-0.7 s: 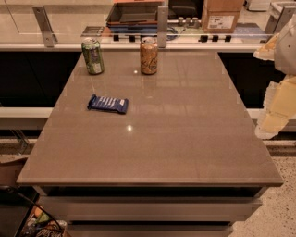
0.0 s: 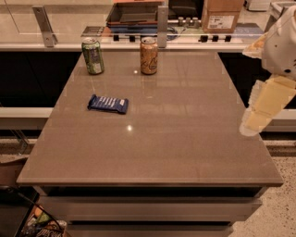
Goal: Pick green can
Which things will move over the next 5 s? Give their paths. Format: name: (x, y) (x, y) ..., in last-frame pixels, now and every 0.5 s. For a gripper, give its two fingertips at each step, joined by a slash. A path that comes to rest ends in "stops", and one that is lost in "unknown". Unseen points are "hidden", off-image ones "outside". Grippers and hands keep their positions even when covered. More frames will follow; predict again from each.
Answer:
robot gripper with yellow fingers: (246, 131)/(244, 52) (217, 122)/(229, 49) (189, 113)/(213, 46) (159, 101)/(194, 43) (148, 95)/(185, 42) (137, 91)/(172, 43) (122, 90)/(154, 43) (105, 87)/(136, 43) (93, 77)/(121, 41) (83, 70)/(108, 39) (76, 66)/(99, 38)

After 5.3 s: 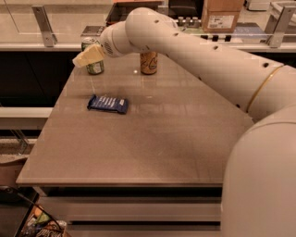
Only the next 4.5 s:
green soda can: (93, 56) (93, 56) (93, 56) (93, 56) (92, 56) (91, 56) (90, 56) (88, 52) (89, 41) (88, 32)
robot gripper with yellow fingers: (75, 62)/(96, 38) (73, 59)/(92, 37) (72, 58)/(89, 38) (75, 55)/(87, 40) (79, 51)/(85, 44) (78, 51)/(84, 44) (78, 51)/(83, 44) (77, 47)/(82, 40) (78, 36)/(83, 29) (77, 28)/(82, 21)

